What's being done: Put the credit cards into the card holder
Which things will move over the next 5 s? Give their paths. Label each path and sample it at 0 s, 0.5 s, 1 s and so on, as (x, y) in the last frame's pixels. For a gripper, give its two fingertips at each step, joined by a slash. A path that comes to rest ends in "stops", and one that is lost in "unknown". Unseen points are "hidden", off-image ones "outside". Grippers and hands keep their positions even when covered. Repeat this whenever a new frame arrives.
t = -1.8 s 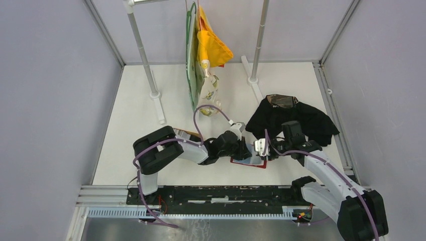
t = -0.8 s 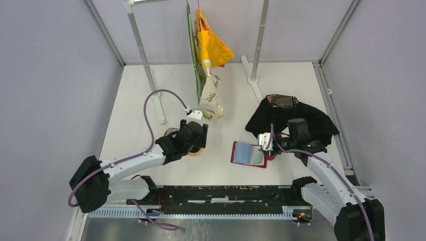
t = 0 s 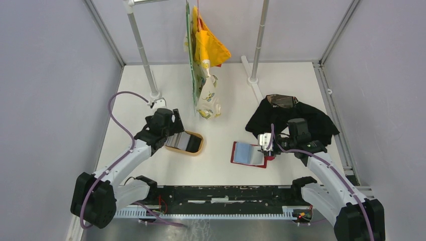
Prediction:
oval wooden tray of cards: (184, 142) (186, 142) (188, 143) (196, 145) (204, 147) (213, 148) stops
robot's left gripper: (162, 129)/(179, 124) (164, 132)/(180, 128) (168, 135)/(183, 130) (178, 144)/(191, 139) (192, 149)/(205, 146) (188, 144)/(202, 141) (192, 147)/(203, 145) (195, 148)/(206, 146) (200, 148)/(211, 146) (199, 147)/(208, 145) (197, 147)/(203, 146)

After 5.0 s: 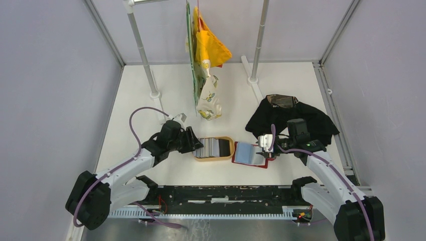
silver credit card: hidden (194, 147) (191, 146) (200, 134) (224, 139) (242, 143) (244, 145) (245, 143) (253, 151) (257, 151) (257, 155)
robot's left gripper: (197, 147)/(202, 146) (194, 148)/(197, 147) (190, 146)/(190, 146) (199, 135)/(199, 135) (232, 143)/(232, 143) (240, 144)/(240, 144) (242, 146)/(242, 146) (224, 134)/(236, 144) (233, 154)/(239, 159) (237, 161)/(241, 164) (230, 156)/(233, 158)
robot's right gripper: (256, 152)/(256, 143) (256, 152)/(256, 143) (256, 152)/(256, 143) (254, 156)/(253, 142) (250, 164)/(247, 144) (248, 151)/(248, 133) (248, 141)/(248, 141) (251, 138)/(251, 138) (256, 145)/(256, 145) (262, 144)/(262, 144) (262, 149)/(262, 149)

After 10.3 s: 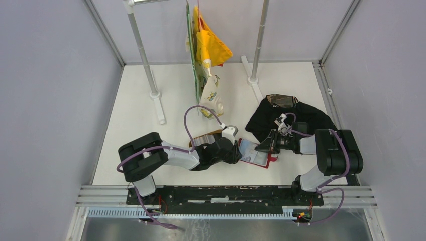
robot's left gripper: (238, 155)/(242, 156) (236, 155)/(242, 157) (245, 157)/(249, 158) (262, 158)/(262, 158) (262, 153)/(262, 153) (255, 148)/(258, 149) (251, 147)/(257, 150) (243, 144)/(251, 150) (235, 140)/(244, 145) (232, 141)/(240, 145) (237, 138)/(246, 144)
robot's right gripper: (255, 148)/(256, 148) (256, 145)/(258, 145) (257, 145)/(259, 145) (258, 144)/(260, 145) (258, 144)/(260, 144) (258, 144)/(260, 144) (260, 141)/(263, 141) (261, 141)/(264, 132) (260, 174)/(256, 164) (258, 166)/(257, 164) (267, 162)/(266, 161)

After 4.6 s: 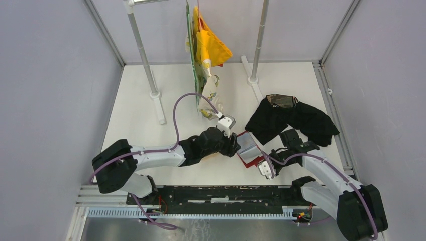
red card holder: (249, 148) (252, 148) (254, 148) (255, 148) (258, 153) (260, 158) stops
robot's left gripper: (231, 141)/(240, 146) (239, 138)/(248, 143) (241, 134)/(252, 139) (244, 131)/(250, 134) (243, 145)/(248, 147) (241, 142)/(246, 145) (240, 159)/(241, 160) (243, 159)/(245, 160) (243, 158)/(250, 160) (246, 158)/(252, 160) (247, 158)/(253, 159)
robot's right gripper: (258, 166)/(258, 165) (269, 160)/(268, 160) (279, 156)/(278, 153) (269, 153)/(266, 145) (260, 149)/(260, 145) (264, 155)/(264, 154) (262, 158)/(262, 157) (259, 161)/(259, 160) stops

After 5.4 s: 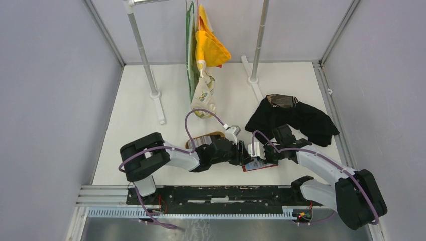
robot's left gripper: (247, 157)/(253, 159) (248, 158)/(255, 159) (257, 155)/(262, 157) (265, 157)/(271, 159) (255, 146)/(261, 149) (220, 139)/(234, 144) (209, 141)/(222, 143) (208, 140)/(219, 141) (210, 140)/(219, 141) (212, 141)/(215, 141) (214, 139)/(214, 139)
robot's right gripper: (259, 161)/(259, 160) (259, 161)/(259, 160) (262, 156)/(262, 152) (273, 141)/(275, 136) (269, 141)/(271, 135) (263, 142)/(265, 135) (262, 147)/(263, 140) stops

